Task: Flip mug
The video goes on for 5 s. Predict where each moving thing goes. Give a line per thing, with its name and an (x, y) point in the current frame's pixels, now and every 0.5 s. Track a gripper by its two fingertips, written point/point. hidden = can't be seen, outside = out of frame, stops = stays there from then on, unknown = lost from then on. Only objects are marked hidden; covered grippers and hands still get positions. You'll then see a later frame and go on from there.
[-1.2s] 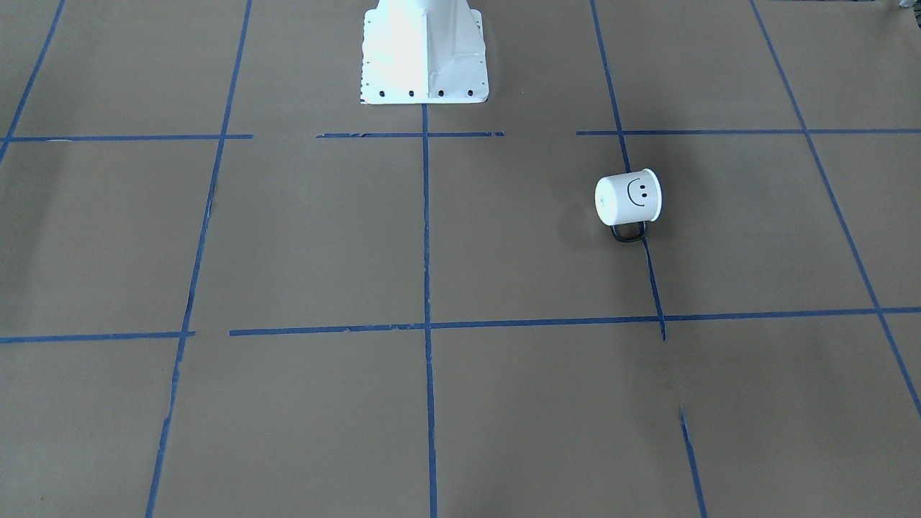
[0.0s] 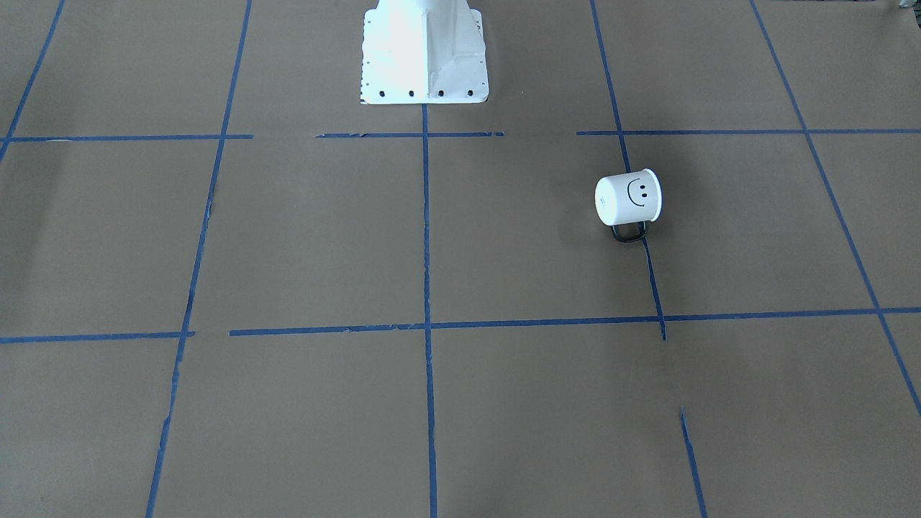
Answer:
white smiley mug with black handle: (629, 200) (629, 200) (629, 200) (629, 200) (629, 200) (625, 199) (612, 197) (599, 195) (563, 217) (523, 244) (484, 266)
robot's left gripper: outside (874, 229)/(824, 219) (765, 201)/(730, 194) (703, 191)/(680, 187) (671, 204)/(657, 196) (658, 207)/(646, 198) (643, 204)/(635, 197) (611, 191)/(610, 190) (576, 219)/(574, 219) (504, 260)/(502, 262) (477, 270)/(474, 272)

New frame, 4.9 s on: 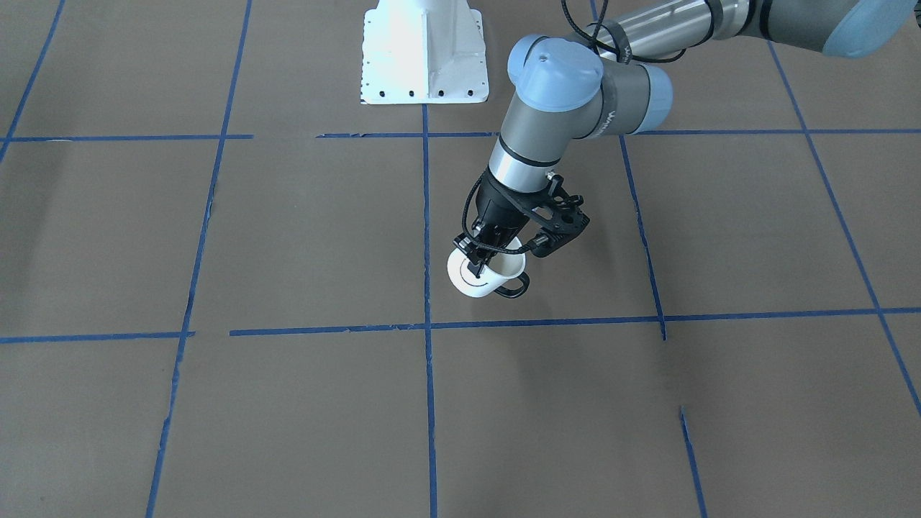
white smiley mug with black handle: (486, 268) (466, 253) (453, 242) (443, 234) (433, 225) stops
robot's left gripper: (478, 270)/(476, 272) (454, 258)/(451, 260) (431, 245)/(428, 247) (426, 226)/(409, 235) (442, 188)/(391, 204) (580, 194)/(522, 194) (854, 224)/(781, 216) outside outside outside outside

